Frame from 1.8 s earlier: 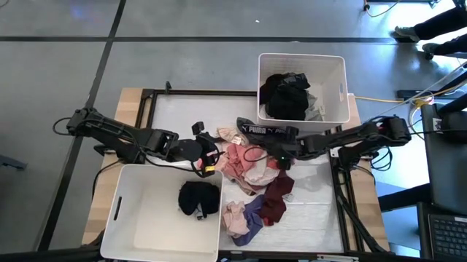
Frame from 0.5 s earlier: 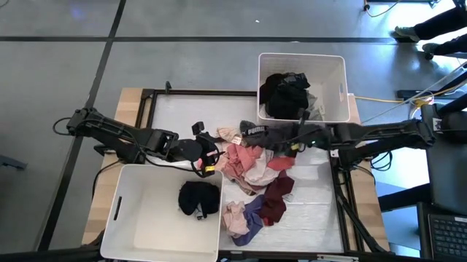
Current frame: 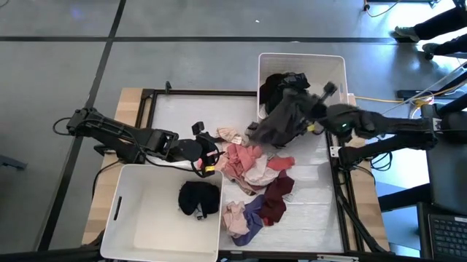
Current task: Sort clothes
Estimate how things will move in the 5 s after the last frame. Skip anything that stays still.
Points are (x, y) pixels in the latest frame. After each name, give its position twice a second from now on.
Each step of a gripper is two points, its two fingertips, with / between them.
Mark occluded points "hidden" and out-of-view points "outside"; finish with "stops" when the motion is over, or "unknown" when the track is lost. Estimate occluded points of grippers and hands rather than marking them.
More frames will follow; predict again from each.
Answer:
dark gray boxer briefs: (279, 122) (288, 120) (296, 117) (304, 114) (304, 111) (304, 108) (304, 106) (304, 106) (305, 106) (306, 101) (303, 95)
robot's left gripper: (223, 141)/(225, 151) (223, 141)/(225, 151) (223, 141)/(225, 151) (225, 141)/(227, 151) (229, 163)/(228, 174) (227, 173)/(225, 184) stops
robot's right gripper: (295, 93)/(295, 93) (332, 38)/(333, 38) (311, 54)/(311, 53) (303, 75)/(306, 72) (309, 81)/(319, 71) (304, 122)/(312, 111) (309, 144)/(315, 132) (303, 136)/(309, 126) (305, 130)/(305, 129) (312, 104)/(312, 103) (321, 74)/(322, 74)

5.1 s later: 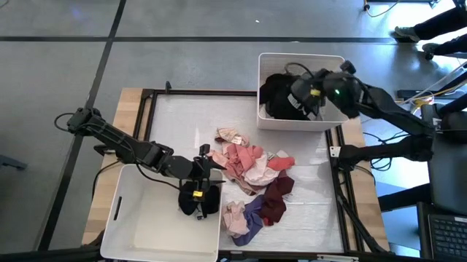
pale pink underwear: (260, 171) (260, 171) (260, 171) (260, 171) (260, 171) (260, 171) (260, 171) (260, 171) (260, 170) (256, 167) (251, 160)
robot's left gripper: (227, 170)/(226, 181) (227, 170)/(226, 181) (227, 170)/(226, 181) (227, 170)/(226, 181) (227, 170)/(226, 181) (227, 170)/(226, 181) (227, 170)/(226, 181) (227, 170)/(226, 181) (227, 170)/(226, 181) (227, 170)/(226, 181) (233, 153)/(234, 164)
robot's right gripper: (316, 74)/(317, 73) (299, 80)/(301, 78) (301, 88)/(310, 78) (295, 103)/(302, 91) (275, 144)/(275, 130) (267, 173)/(264, 160) (258, 183)/(255, 171) (256, 182)/(253, 172) (254, 174)/(254, 174) (253, 168)/(253, 167) (248, 153)/(248, 153)

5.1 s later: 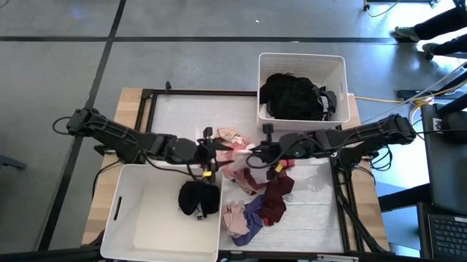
pale pink underwear: (250, 159) (250, 161) (245, 165) (239, 167) (223, 164) (199, 177) (192, 199) (198, 207) (194, 212) (188, 217) (185, 221)
robot's left gripper: (234, 150)/(235, 160) (238, 151)/(239, 161) (239, 151)/(239, 158) (238, 155)/(238, 155) (221, 157)/(221, 158) (183, 167)/(183, 168) (194, 196)/(194, 198) (198, 200)/(198, 201) (191, 203)/(191, 210) (185, 187)/(185, 195) (203, 159)/(204, 169)
robot's right gripper: (246, 152)/(246, 152) (241, 149)/(241, 148) (237, 153)/(237, 152) (241, 158)/(240, 148) (268, 146)/(270, 130) (268, 149)/(270, 134) (267, 153)/(269, 139) (263, 159)/(264, 144) (263, 160)/(263, 146) (262, 160)/(263, 146) (259, 166)/(259, 152)

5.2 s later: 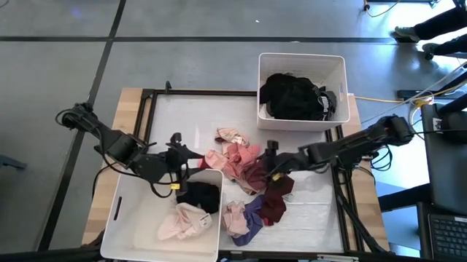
dusty rose underwear: (242, 159) (242, 159) (242, 159) (241, 158) (240, 156) (240, 156) (242, 162) (243, 168) (236, 172) (228, 174) (218, 181)
robot's left gripper: (205, 158)/(206, 168) (205, 159)/(206, 168) (205, 158)/(206, 168) (209, 150)/(211, 159) (223, 146)/(225, 156) (235, 141)/(238, 150) (239, 144)/(241, 153) (242, 153)/(242, 157) (242, 156)/(242, 156) (234, 160)/(234, 161) (213, 177)/(213, 178)
robot's right gripper: (256, 173)/(255, 160) (246, 170)/(247, 157) (246, 162)/(246, 156) (247, 153)/(247, 152) (243, 142)/(243, 142) (241, 144)/(241, 144) (239, 149)/(239, 148) (237, 156)/(237, 154) (243, 154)/(242, 144) (262, 156)/(262, 143) (274, 151)/(276, 139)

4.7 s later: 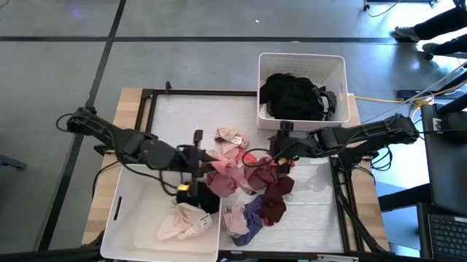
dusty rose underwear: (225, 175) (213, 184) (201, 194) (192, 201) (193, 204) stops
coral red underwear: (280, 163) (280, 163) (280, 163) (280, 163) (280, 163) (280, 163) (280, 163) (278, 162) (268, 159) (250, 156) (246, 156)
robot's left gripper: (226, 165)/(226, 166) (203, 189)/(202, 190) (191, 187)/(191, 188) (200, 193)/(200, 195) (198, 191)/(198, 199) (199, 179)/(199, 190) (201, 178)/(201, 189) (201, 178)/(201, 189) (205, 166)/(207, 177) (223, 153)/(225, 164) (240, 150)/(242, 160)
robot's right gripper: (266, 153)/(267, 140) (277, 151)/(280, 139) (279, 160)/(281, 148) (279, 167)/(280, 155) (278, 169)/(280, 157) (278, 172)/(279, 160) (276, 167)/(278, 156) (275, 163)/(275, 163) (266, 159)/(266, 158) (254, 153)/(254, 152) (250, 154)/(250, 154)

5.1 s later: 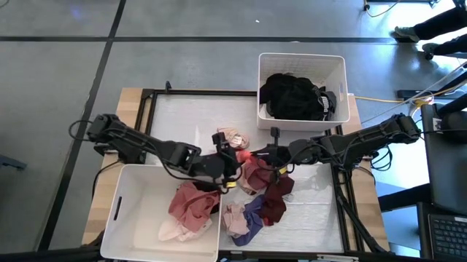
coral red underwear: (245, 156) (246, 156) (246, 158) (238, 165) (212, 183) (193, 189) (196, 194) (194, 196) (200, 206) (204, 207) (204, 207)
robot's left gripper: (243, 150)/(245, 160) (245, 150)/(246, 155) (244, 155)/(245, 155) (237, 163)/(237, 164) (207, 174)/(207, 175) (192, 180)/(192, 181) (193, 185)/(194, 191) (185, 186)/(186, 194) (191, 162)/(193, 170) (194, 166)/(197, 175) (195, 166)/(197, 175)
robot's right gripper: (250, 154)/(250, 154) (250, 156)/(250, 155) (250, 160)/(250, 153) (262, 154)/(264, 141) (257, 159)/(258, 147) (250, 153)/(252, 142) (248, 156)/(249, 145) (247, 156)/(249, 145) (246, 159)/(248, 148) (242, 159)/(244, 149) (243, 157)/(244, 154)

